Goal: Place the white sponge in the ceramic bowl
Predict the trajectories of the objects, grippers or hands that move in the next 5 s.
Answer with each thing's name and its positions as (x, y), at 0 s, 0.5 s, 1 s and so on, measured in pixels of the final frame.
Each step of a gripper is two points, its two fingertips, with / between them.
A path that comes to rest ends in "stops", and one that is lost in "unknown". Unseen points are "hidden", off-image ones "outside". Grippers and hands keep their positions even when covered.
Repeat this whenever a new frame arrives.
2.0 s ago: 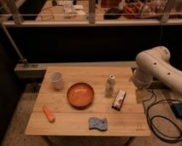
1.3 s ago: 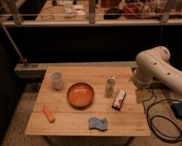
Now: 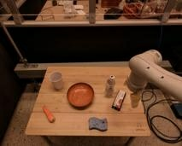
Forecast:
robot's right gripper: (135, 106)/(127, 86) (133, 110)/(124, 90) (131, 114)/(122, 93) (129, 119)/(119, 97) (127, 122)/(117, 101) (124, 126)/(113, 104) (122, 128)/(111, 106) (119, 130)/(108, 108) (116, 132)/(105, 110) (113, 133)/(102, 112) (111, 134)/(101, 113)

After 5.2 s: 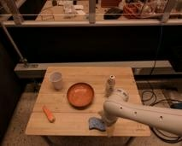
robot's right gripper: (110, 135)/(100, 114) (109, 135)/(100, 114) (108, 136)/(99, 115) (108, 136)/(98, 116) (107, 137)/(98, 117) (107, 138)/(98, 118) (107, 139)/(98, 119) (107, 140)/(98, 119) (106, 139)/(98, 120) stops

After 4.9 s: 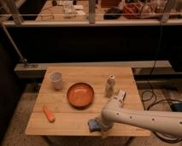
blue-grey sponge: (97, 125) (97, 127) (98, 128) (97, 127) (96, 125) (95, 123) (94, 121) (92, 119) (91, 117) (90, 115) (89, 112)
robot's right gripper: (105, 139)/(97, 121) (103, 134)/(99, 125) (102, 132)/(100, 128) (102, 130)/(100, 126) (101, 128)/(99, 124) (100, 127)/(98, 123) (99, 127)/(97, 121) (98, 123)/(96, 120) (97, 124)/(94, 115) (96, 121)/(92, 111) (94, 116)/(91, 110)

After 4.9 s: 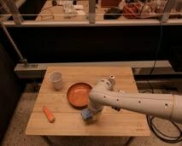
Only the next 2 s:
blue-grey sponge: (90, 113) (86, 108) (85, 104) (84, 102) (83, 101)
robot's right gripper: (94, 117)/(91, 110) (91, 112)/(89, 109) (90, 109)/(88, 105) (89, 106)/(87, 103) (88, 105)/(86, 101)

